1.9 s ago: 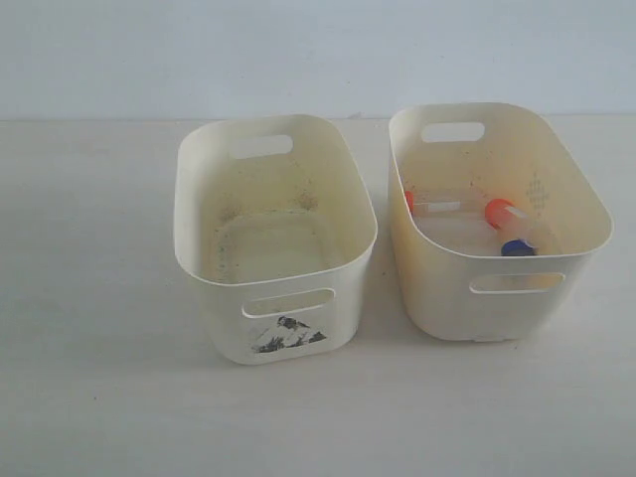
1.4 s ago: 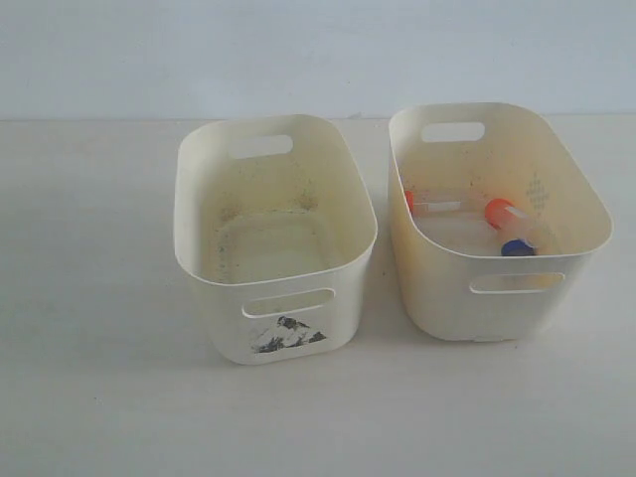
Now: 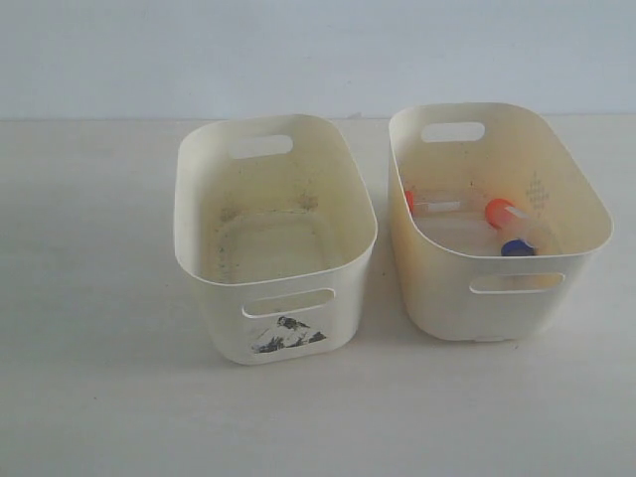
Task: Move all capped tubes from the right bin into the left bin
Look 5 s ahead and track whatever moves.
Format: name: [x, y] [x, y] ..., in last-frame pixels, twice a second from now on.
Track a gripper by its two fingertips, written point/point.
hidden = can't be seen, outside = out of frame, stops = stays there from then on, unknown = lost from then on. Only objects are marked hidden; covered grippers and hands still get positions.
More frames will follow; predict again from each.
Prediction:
blue-capped clear tube: hidden hidden hidden hidden hidden hidden hidden hidden [381, 88] [285, 106] [268, 213]
robot's right gripper: outside outside [498, 37]/[501, 35] [492, 158]/[494, 157] [475, 209]/[496, 178] [476, 228]/[484, 195] [464, 255]/[470, 222] [475, 202]/[482, 180] [378, 114]/[399, 105] [265, 143]/[288, 134] [291, 165]/[304, 159]

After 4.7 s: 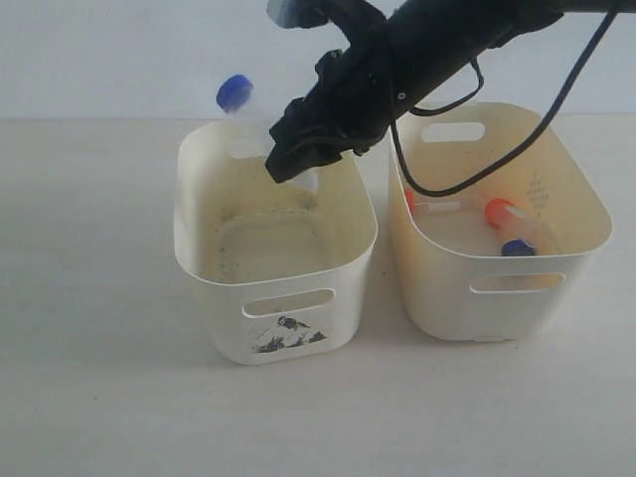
blue-capped clear tube: [271, 135] [265, 265] stops
robot's right gripper: [270, 170]/[297, 157] [324, 139]/[324, 139] [476, 91]/[476, 91] [497, 141]/[497, 140] [479, 174]/[479, 173] [468, 186]/[468, 186] [459, 202]/[459, 200] [455, 223]/[458, 172] [444, 231]/[458, 171] [441, 222]/[452, 191] [440, 229]/[456, 188]

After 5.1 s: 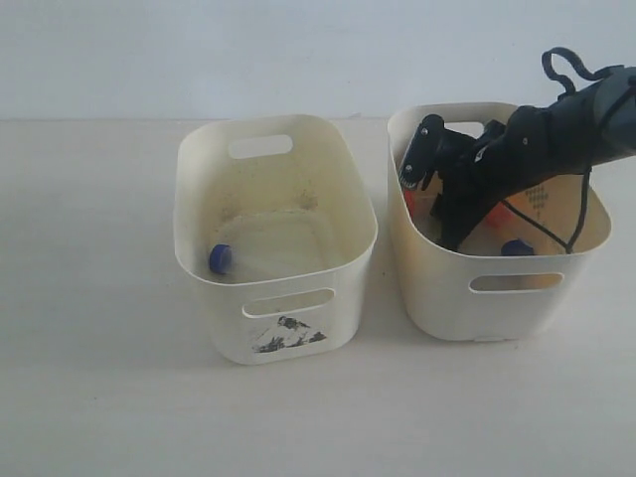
robot's right gripper: [441, 222]/[454, 192] [449, 216]/[454, 202] [461, 208]/[461, 208] [439, 225]/[464, 173] [432, 227]/[461, 178] [436, 216]/[453, 188] [435, 217]/[453, 188] [469, 245]/[469, 245] [438, 220]/[476, 188] [428, 205]/[467, 177] [428, 204]/[467, 177]

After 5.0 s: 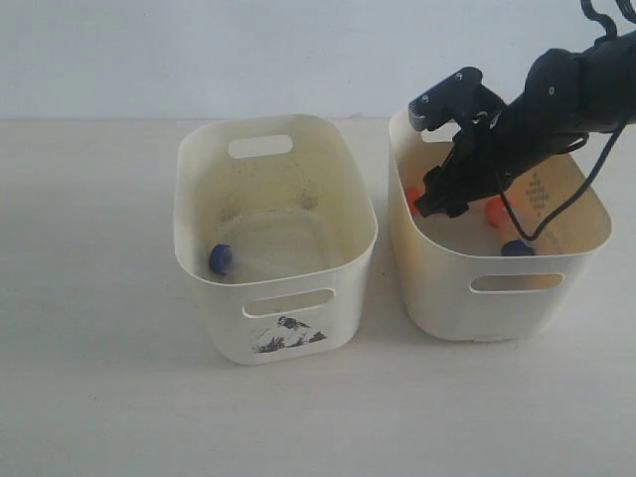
cream bin with mountain sticker: [275, 237] [275, 237] [275, 237] [275, 237] [275, 237] [275, 237] [272, 238] [258, 240] stops
plain cream bin: [494, 221] [494, 221] [494, 221] [494, 221] [494, 220] [491, 219] [481, 214] [459, 210] [452, 210] stops
blue-capped clear tube: [265, 265] [265, 265] [265, 265] [265, 265] [265, 265] [265, 265] [262, 266] [253, 270] stops
orange-capped clear tube: [450, 199] [450, 199] [450, 199] [450, 199] [450, 199] [450, 201] [450, 202] [459, 197] [463, 187] [429, 99] [288, 178]
orange-capped clear tube: [521, 228] [521, 228] [521, 228] [521, 228] [521, 228] [519, 228] [512, 230] [496, 245] [482, 252] [473, 251] [462, 248]
robot's right gripper: [428, 204]/[467, 177] [426, 210]/[438, 165] [428, 192]/[431, 154] [438, 184]/[446, 147] [435, 209]/[447, 160] [434, 223]/[446, 177] [430, 207]/[449, 169] [433, 199]/[447, 177] [434, 208]/[446, 187] [416, 89]/[437, 64] [222, 116]/[259, 75]

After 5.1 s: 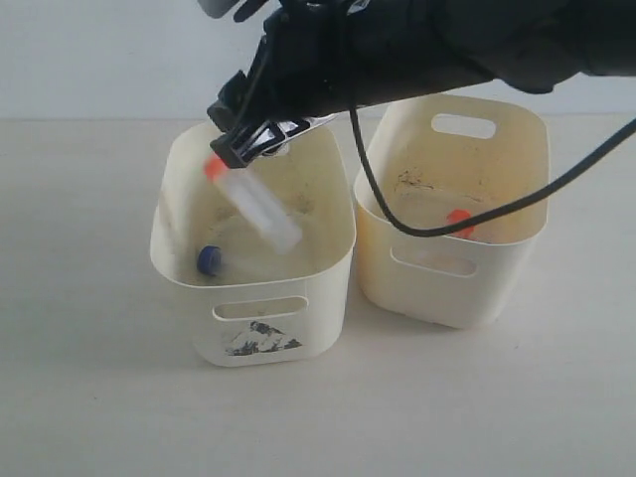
plain cream bin: [451, 211] [451, 211] [451, 211] [451, 211] [459, 211] [470, 212] [471, 213] [475, 213] [492, 215] stops
blue-capped clear tube: [251, 270] [296, 244] [312, 240] stops
orange-capped clear tube: [254, 204] [253, 283] stops
orange-capped clear tube: [459, 247] [439, 242] [418, 236] [394, 228] [396, 228] [403, 229] [406, 232] [409, 232] [419, 234] stops
blue-capped clear tube: hidden hidden hidden hidden hidden [498, 266] [497, 265] [500, 265] [512, 263] stops
robot's right gripper: [213, 115]/[262, 68] [300, 51]/[301, 51] [448, 151]/[448, 151] [461, 196]/[461, 196] [505, 245]/[505, 245] [551, 229]/[552, 229] [552, 205]/[553, 205] [552, 234]/[552, 234] [575, 222]/[575, 222] [507, 193]/[507, 193] [431, 184]/[431, 184]

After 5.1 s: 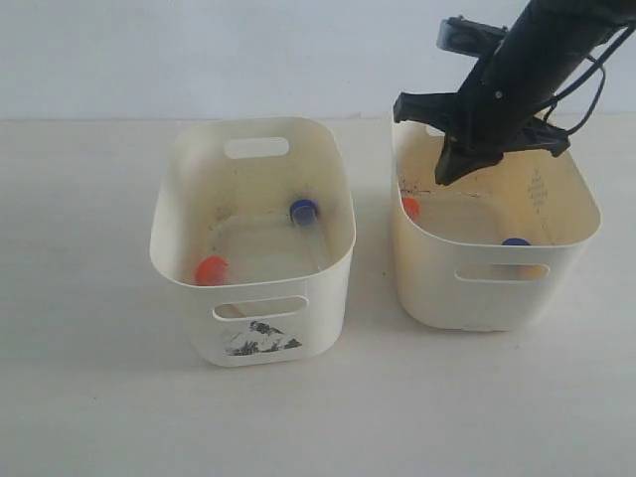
robot's right gripper: [439, 176]/[439, 176] [446, 201]/[447, 201] [443, 215]/[443, 215] [426, 210]/[439, 214] [400, 204]/[459, 223] [398, 225]/[454, 246] [410, 229]/[422, 235] [428, 244]/[428, 245] [440, 233]/[444, 233] [400, 209]/[449, 228] [396, 207]/[445, 227]

